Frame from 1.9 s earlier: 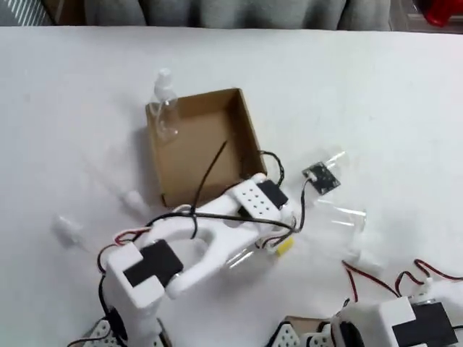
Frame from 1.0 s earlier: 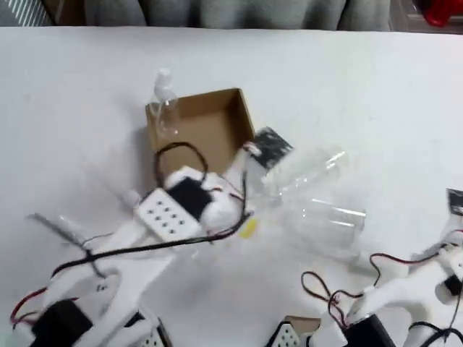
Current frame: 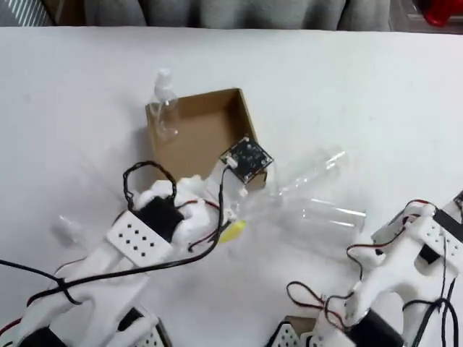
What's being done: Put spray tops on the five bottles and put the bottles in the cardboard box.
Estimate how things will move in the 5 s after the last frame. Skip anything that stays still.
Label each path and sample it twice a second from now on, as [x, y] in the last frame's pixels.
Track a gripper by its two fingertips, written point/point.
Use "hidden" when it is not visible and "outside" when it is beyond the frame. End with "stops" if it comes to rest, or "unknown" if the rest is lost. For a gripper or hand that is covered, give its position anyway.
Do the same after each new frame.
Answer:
white spray top: [364, 260] [364, 260] [364, 260] [364, 260] [364, 260] [364, 260] [364, 260] [364, 260] [364, 260] [375, 257] hidden
right gripper: [373, 244]/[396, 275] [362, 244]/[387, 272] [365, 241]/[387, 271] [375, 237]/[392, 270] [395, 230]/[408, 262] [395, 228]/[412, 253] [405, 228]/[420, 253] [396, 237]/[415, 264] [392, 238]/[410, 266] [394, 241]/[407, 261] [406, 232]/[421, 249]

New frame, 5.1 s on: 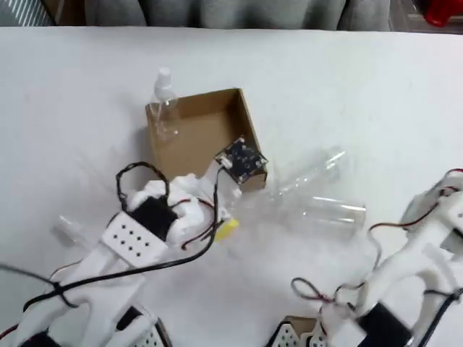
clear plastic bottle: [200, 226] [190, 220] [175, 207] [124, 218] [111, 223] [113, 228] [118, 230] [121, 229] stops
white spray top: hidden hidden [313, 75] [241, 114] [263, 170] [278, 184] [277, 185] [276, 188] stops
white spray top: [131, 200] [131, 200] [131, 200] hidden [131, 200] [131, 200] [132, 199] [137, 192] [145, 187] stops
left gripper: [220, 199]/[238, 222] [206, 188]/[231, 212] [182, 174]/[218, 203] [128, 184]/[165, 196] [105, 195]/[139, 199] [102, 205]/[135, 206] [106, 203]/[142, 206] [106, 204]/[148, 207] [106, 206]/[150, 209] [106, 207]/[148, 209] [106, 207]/[145, 208]
right gripper: [409, 231]/[424, 247] [344, 184]/[369, 186] [294, 64]/[326, 56] [221, 108]/[248, 94] [247, 169]/[269, 155] [263, 182]/[285, 172] [264, 185]/[285, 175] [264, 187]/[285, 178] stops

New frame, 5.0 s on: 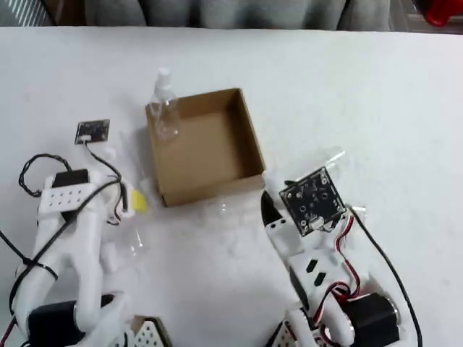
left gripper: [106, 207]/[145, 208] [106, 205]/[143, 204] [105, 203]/[140, 200] [104, 197]/[137, 196] [104, 196]/[143, 197] [104, 199]/[153, 201] [102, 205]/[151, 207] [100, 210]/[147, 214] [99, 210]/[143, 214] [102, 211]/[145, 213] [105, 214]/[145, 216]

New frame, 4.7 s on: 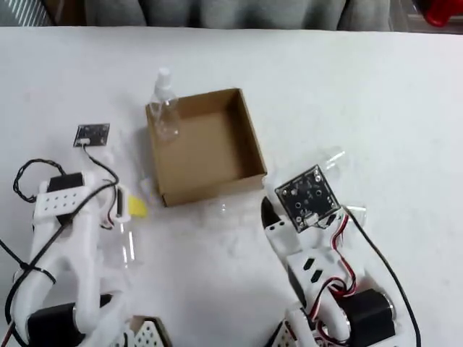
clear plastic bottle: [121, 234] [118, 233] [118, 232] [124, 228] [124, 213] [133, 203] [142, 194] [149, 188] [153, 190] stops
white spray top: [275, 194] [275, 194] [275, 194] [274, 196] [270, 188] [251, 164] [232, 140] [211, 122] [183, 110] [157, 89] [154, 91]
left gripper: [103, 213]/[146, 214] [107, 215]/[145, 217] [111, 216]/[145, 219] [117, 210]/[150, 215] [114, 191]/[150, 193] [122, 182]/[163, 185] [130, 174]/[175, 177] [137, 168]/[184, 174] [142, 168]/[184, 180] stops
right gripper: [265, 196]/[285, 187] [265, 196]/[285, 187] [265, 196]/[285, 187] [264, 198]/[284, 188] [258, 190]/[281, 179] [232, 165]/[262, 147] [206, 140]/[243, 115] [182, 122]/[222, 93] [157, 109]/[195, 82] [133, 84]/[166, 63] [132, 87]/[161, 68]

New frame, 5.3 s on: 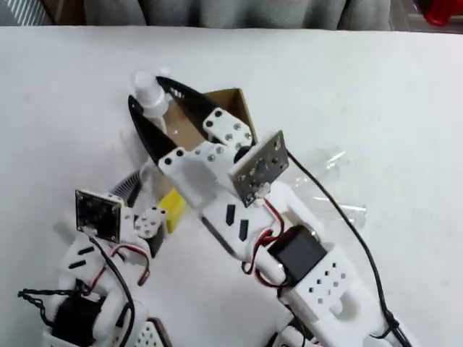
clear plastic bottle: [153, 190] [152, 190] [151, 190] [150, 190] [149, 189] [147, 189] [146, 188] [145, 188] [143, 187] stops
white spray top: [150, 98] [145, 106] [140, 114] [144, 120] [150, 126] [154, 129] [150, 123] [147, 118] [145, 114] [143, 110] [140, 113]
left gripper: [142, 169]/[183, 183] [140, 169]/[179, 185] [139, 169]/[175, 188] [138, 169]/[175, 186] [136, 169]/[175, 183] [135, 168]/[176, 181] [134, 168]/[175, 179] [132, 167]/[175, 176] [131, 165]/[173, 175] [129, 163]/[172, 173] [128, 162]/[170, 174]
right gripper: [130, 95]/[157, 77] [128, 106]/[153, 89] [125, 117]/[150, 102] [130, 125]/[154, 110] [136, 132]/[160, 117] [141, 136]/[164, 122] [136, 131]/[161, 117] [132, 126]/[158, 112] [130, 121]/[157, 109] [128, 117]/[155, 107] [126, 123]/[153, 111]

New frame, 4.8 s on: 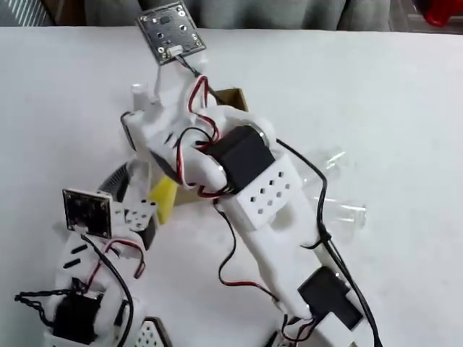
white spray top: [142, 107] [138, 123] [135, 135] [139, 131] [141, 128] [143, 131] [143, 131] [141, 133] stops
left gripper: [128, 162]/[171, 172] [127, 163]/[168, 177] [126, 163]/[166, 179] [126, 160]/[171, 168] [126, 159]/[174, 162] [126, 159]/[174, 162] [126, 159]/[174, 162] [127, 160]/[173, 165] [128, 161]/[172, 169] [127, 160]/[174, 165] [126, 159]/[175, 162]
right gripper: [127, 115]/[154, 105] [125, 134]/[151, 121] [127, 144]/[150, 129] [141, 115]/[160, 104] [158, 75]/[173, 71] [145, 100]/[161, 93] [143, 100]/[159, 93] [133, 108]/[149, 101] [130, 117]/[146, 110] [156, 128]/[170, 121] [181, 151]/[193, 145]

